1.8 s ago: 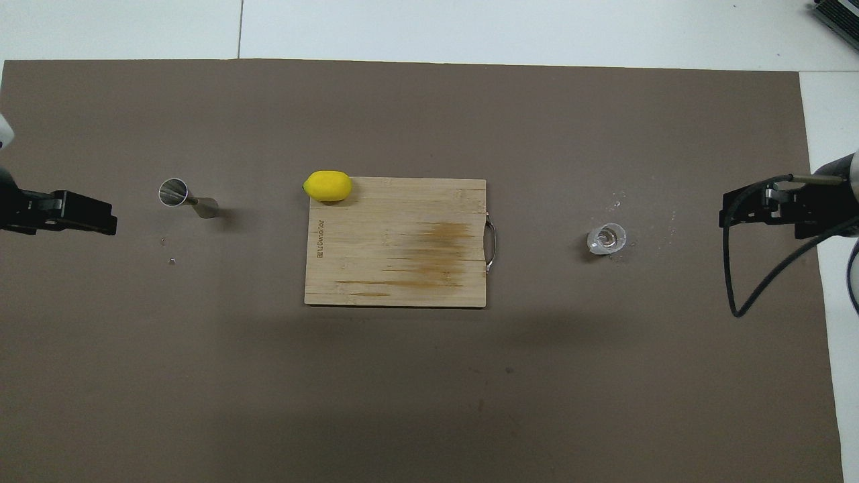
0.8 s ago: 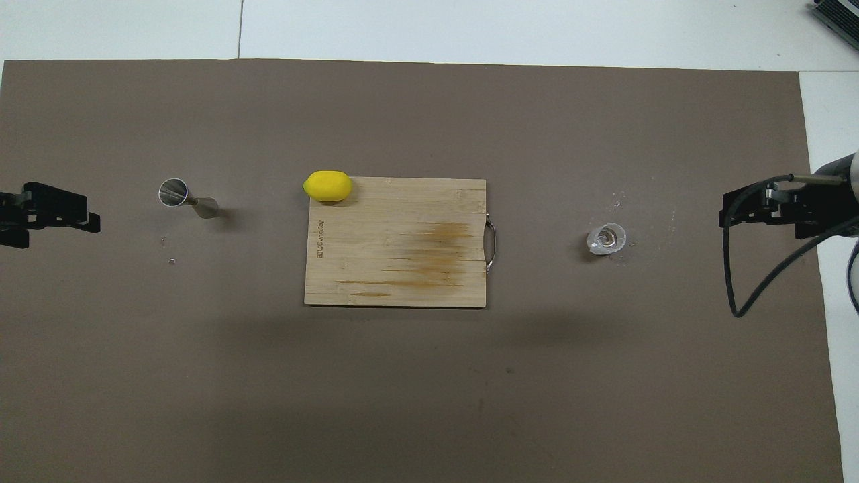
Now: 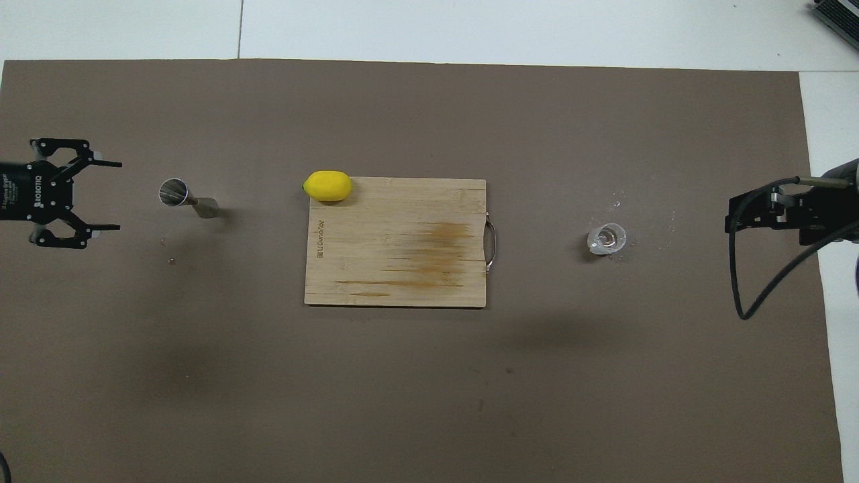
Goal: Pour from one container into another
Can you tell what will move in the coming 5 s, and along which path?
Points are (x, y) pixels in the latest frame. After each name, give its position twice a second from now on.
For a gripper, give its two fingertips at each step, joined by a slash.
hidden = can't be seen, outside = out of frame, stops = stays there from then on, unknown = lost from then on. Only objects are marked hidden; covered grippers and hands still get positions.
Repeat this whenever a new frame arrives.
metal jigger: (187, 199) (187, 199) (187, 199) (187, 199) (187, 199) (187, 199) (187, 199) (187, 199) (187, 199) (200, 193) (240, 175)
robot's left gripper: (116, 165)/(115, 223) (111, 188)/(143, 233) (127, 195)/(167, 228) (142, 191)/(184, 221) (147, 187)/(186, 211) (150, 183)/(185, 202) (151, 181)/(184, 199) (162, 180)/(194, 197) (161, 179)/(193, 195) (165, 180)/(190, 192) (182, 161)/(206, 177)
robot's right gripper: (801, 236)/(731, 225) (801, 237)/(734, 212) (771, 245)/(722, 199) (743, 240)/(711, 187) (702, 239)/(684, 181) (676, 247)/(662, 195) (667, 253)/(654, 203) (663, 248)/(653, 198) (635, 246)/(630, 199) (629, 253)/(625, 207) (623, 260)/(620, 215)

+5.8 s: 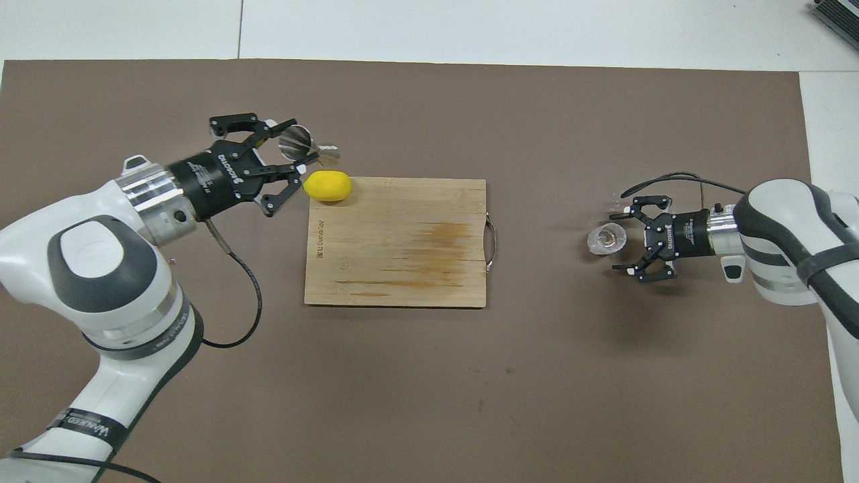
metal jigger: (307, 146) (409, 181) (438, 195) (442, 197) (443, 201) stops
small clear glass: (607, 240) (607, 240) (607, 240) (607, 240) (609, 237) (611, 235) (606, 217) (580, 197) (548, 185) (519, 179) (496, 176)
robot's left gripper: (296, 122)/(315, 151) (410, 158)/(422, 187) (437, 176)/(451, 201) (441, 178)/(455, 202) (444, 181)/(459, 205) (437, 175)/(461, 214) (440, 159)/(467, 209) (391, 139)/(397, 198) (330, 147)/(304, 196) (242, 152)/(195, 176) (164, 169)/(105, 171)
robot's right gripper: (614, 264)/(611, 219) (602, 266)/(598, 221) (602, 266)/(598, 221) (599, 263)/(596, 225) (597, 257)/(594, 230) (601, 248)/(600, 223) (597, 232)/(596, 206) (571, 215)/(570, 188) (545, 203)/(544, 174) (519, 203)/(516, 174) (501, 196)/(497, 167)

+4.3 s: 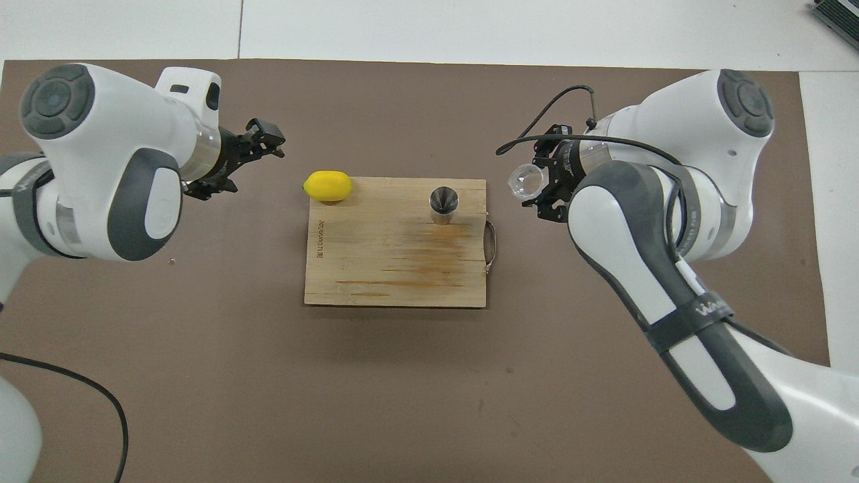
small clear glass: (526, 180) (504, 178) (481, 174) (467, 177) (462, 183) (458, 192) hidden hidden hidden hidden (468, 186)
robot's left gripper: (274, 152)/(230, 183) (181, 160)/(126, 166) (131, 196)/(61, 194) (106, 216)/(31, 211) stops
robot's right gripper: (527, 202)/(525, 173) (508, 198)/(504, 169) (492, 192)/(488, 164) (475, 194)/(470, 166) (478, 193)/(471, 166) (476, 198)/(466, 171) (479, 200)/(470, 173) (477, 202)/(466, 175) (478, 202)/(467, 176) (478, 200)/(468, 173) (479, 197)/(472, 169)

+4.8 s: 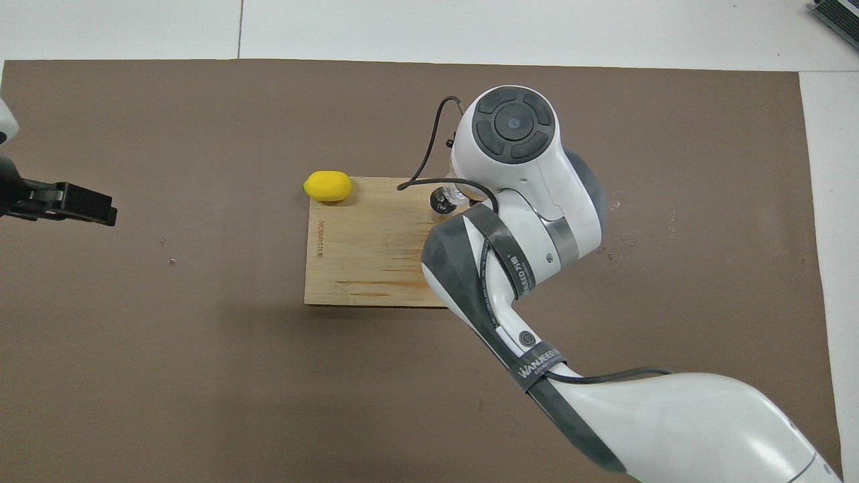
small clear glass: (458, 190) (486, 178) (516, 171) (566, 200) (595, 227) (610, 243) (623, 245) (636, 242) stops
robot's right gripper: (476, 200)/(467, 172) (487, 194)/(480, 165) (521, 188)/(516, 161) (562, 216)/(558, 190) (590, 244)/(586, 219) (606, 257)/(602, 232) (613, 256)/(610, 232) (629, 256)/(627, 229) (647, 259)/(644, 214) (697, 266)/(674, 221) (678, 267)/(630, 242)

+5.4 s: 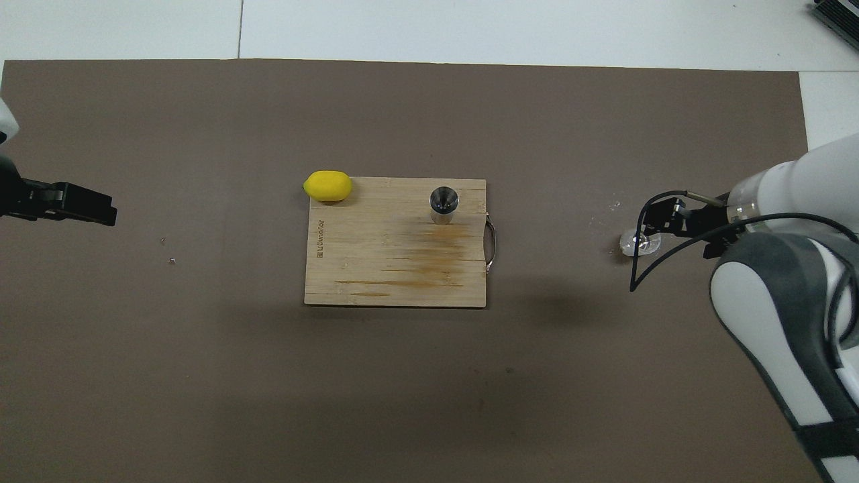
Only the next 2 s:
robot's right gripper: (702, 250)/(648, 229) (805, 238)/(738, 220) (831, 222)/(758, 204) (818, 232)/(745, 223) (820, 226)/(746, 216)

